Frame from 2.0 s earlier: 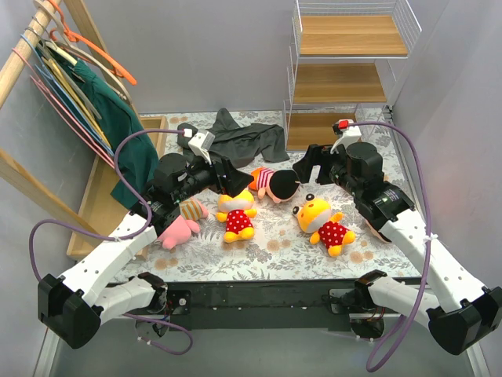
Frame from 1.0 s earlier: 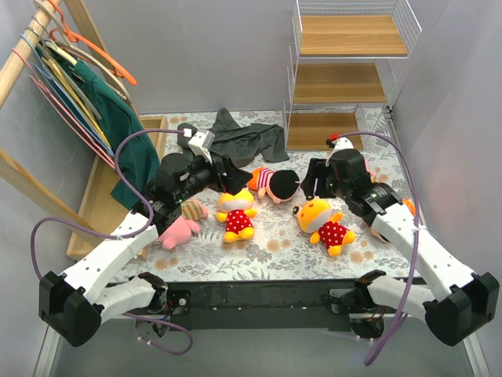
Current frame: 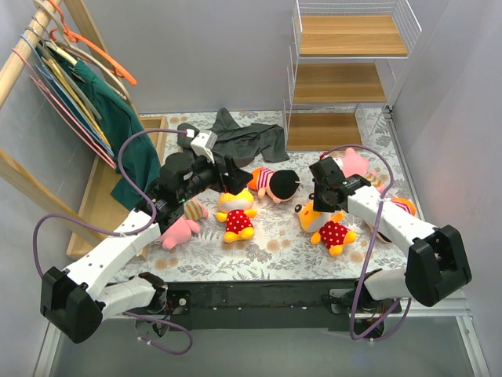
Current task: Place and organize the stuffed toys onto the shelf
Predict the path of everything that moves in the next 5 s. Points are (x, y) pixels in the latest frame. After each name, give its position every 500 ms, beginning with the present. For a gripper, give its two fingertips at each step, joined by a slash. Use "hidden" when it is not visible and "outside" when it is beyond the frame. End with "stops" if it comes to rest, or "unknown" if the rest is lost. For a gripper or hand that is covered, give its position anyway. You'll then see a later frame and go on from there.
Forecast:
yellow frog plush in red dotted dress: (325, 225) (304, 207) (283, 189) (266, 183) (261, 185) (266, 177) (270, 164) (269, 162) (268, 159) (268, 158) (274, 154)
robot's left gripper: (230, 168)/(252, 175) (233, 169)/(254, 177) (239, 172)/(258, 181) (241, 173)/(259, 182) (250, 178)/(252, 179) (256, 169)/(257, 170) (257, 153)/(258, 153) (255, 152)/(256, 152) (253, 150)/(254, 149) (252, 150)/(253, 150) (248, 156)/(257, 152)
robot's right gripper: (320, 209)/(320, 209) (316, 188)/(316, 188) (287, 173)/(287, 173) (271, 170)/(271, 170) (268, 175)/(275, 172) (282, 199)/(292, 185) (286, 200)/(297, 180) (287, 194)/(302, 175) (284, 195)/(298, 176) (286, 189)/(295, 177) (297, 182)/(297, 182)

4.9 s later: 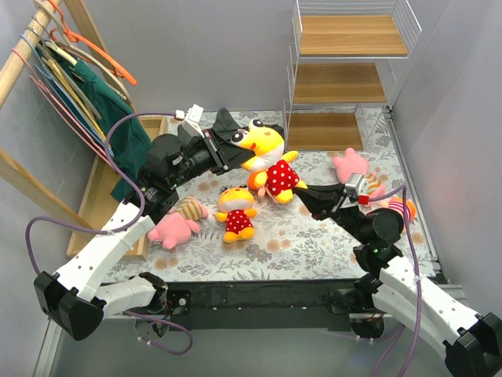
yellow frog plush in red dotted dress: (269, 160) (293, 131) (316, 71) (359, 27) (330, 19) (323, 20) stops
robot's left gripper: (252, 153)/(254, 152) (240, 154)/(257, 150) (222, 164)/(244, 166) (217, 164)/(240, 170) (220, 165)/(242, 172) (220, 165)/(242, 172) (220, 166)/(243, 173) (221, 166)/(243, 173) (221, 166)/(244, 173) (221, 174)/(245, 178) (218, 195)/(242, 195)
robot's right gripper: (293, 184)/(293, 184) (314, 160)/(314, 160) (331, 100)/(331, 100) (365, 57)/(365, 57) (342, 41)/(342, 41) (333, 41)/(336, 40) (327, 39)/(344, 35) (325, 38)/(351, 32) (335, 51)/(366, 45) (314, 151)/(329, 151) (268, 217)/(279, 216)

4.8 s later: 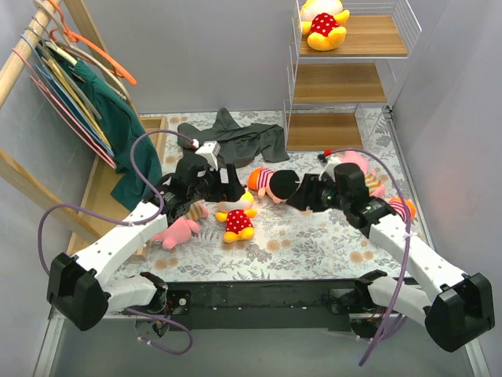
yellow frog plush in red dotted dress: (236, 214) (236, 214) (237, 213) (238, 207) (242, 200) (248, 195) (252, 184) (259, 165) (268, 155) (280, 145) (328, 94)
robot's left gripper: (220, 189)/(244, 190) (217, 187)/(241, 188) (212, 187)/(237, 188) (215, 187)/(239, 188) (222, 182)/(246, 181) (233, 184)/(247, 182) (243, 170)/(244, 170) (247, 148)/(248, 147) (247, 150)/(248, 150) (226, 151)/(248, 142) (216, 160)/(241, 163)
robot's right gripper: (287, 201)/(298, 200) (250, 230)/(263, 229) (243, 236)/(247, 236) (247, 229)/(247, 229) (252, 223)/(252, 223) (257, 225)/(257, 225) (254, 219)/(267, 205) (259, 203)/(275, 185) (270, 184)/(270, 184) (284, 166)/(284, 166) (341, 107)/(341, 107)

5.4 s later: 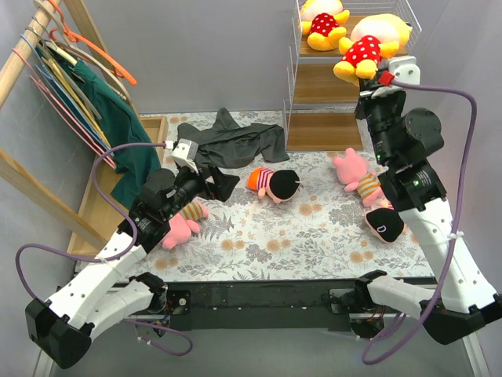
yellow frog plush in red dotted dress: (372, 47) (371, 53) (368, 54) (382, 45) (378, 35) (373, 26) (373, 25) (373, 26) (373, 26) (373, 22) (373, 20)
robot's right gripper: (363, 73)/(363, 73) (369, 73)/(369, 73) (367, 74)/(367, 74) (382, 62)/(382, 62) (377, 53)/(377, 53) (369, 46)/(379, 44) (370, 43)/(392, 42) (383, 52)/(392, 53) (374, 49)/(378, 50) (382, 39)/(385, 40) (380, 45)/(386, 46)

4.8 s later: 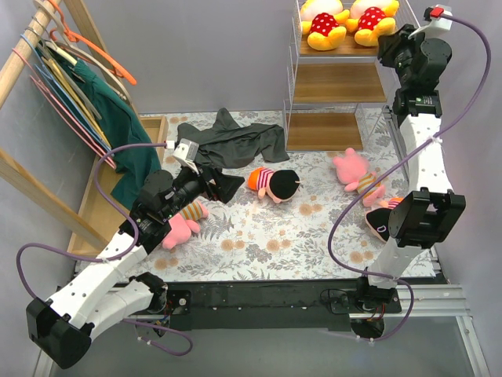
black-haired boy doll in striped shirt: (275, 184) (275, 184) (275, 184) (275, 184) (275, 184) (275, 184) (283, 185) (285, 168) (291, 161) (299, 161) (306, 161)
robot's left gripper: (222, 168)/(243, 177) (222, 168)/(243, 177) (223, 170)/(244, 178) (228, 174)/(251, 180) (250, 173)/(273, 181) (267, 182)/(286, 193) (282, 186)/(283, 187) (285, 161)/(286, 161) (292, 168)/(293, 168) (296, 158)/(296, 158) (296, 159)/(296, 158)
robot's right gripper: (382, 36)/(386, 37) (380, 59)/(388, 61) (365, 119)/(372, 122) (304, 185)/(320, 188) (304, 189)/(321, 192) (311, 193)/(330, 194) (311, 194)/(329, 193) (302, 204)/(317, 193) (299, 199)/(309, 187) (298, 194)/(308, 180) (297, 182)/(302, 176)

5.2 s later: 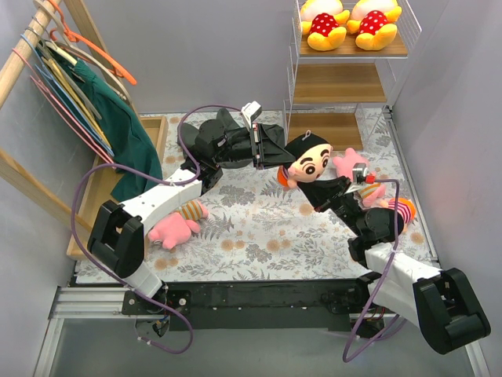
black-haired boy doll in striped shirt: (305, 162) (309, 160) (313, 160) (315, 162) (313, 159) (305, 158) (306, 156) (307, 152) (309, 147) (320, 120) (337, 108)
robot's left gripper: (296, 159)/(296, 158) (294, 162)/(298, 149) (284, 158)/(295, 149) (275, 147)/(291, 148) (280, 152)/(293, 154) (290, 159)/(296, 158) (296, 152)/(296, 152) (294, 149)/(294, 149) (291, 158)/(295, 149) (276, 159)/(289, 152) (256, 168)/(274, 169)
robot's right gripper: (298, 179)/(298, 179) (304, 180)/(304, 180) (310, 184)/(310, 184) (314, 184)/(314, 184) (310, 180)/(310, 180) (303, 181)/(303, 181) (300, 186)/(312, 185) (305, 179)/(311, 180) (312, 174)/(312, 174) (325, 143)/(325, 143) (337, 128)/(337, 128)

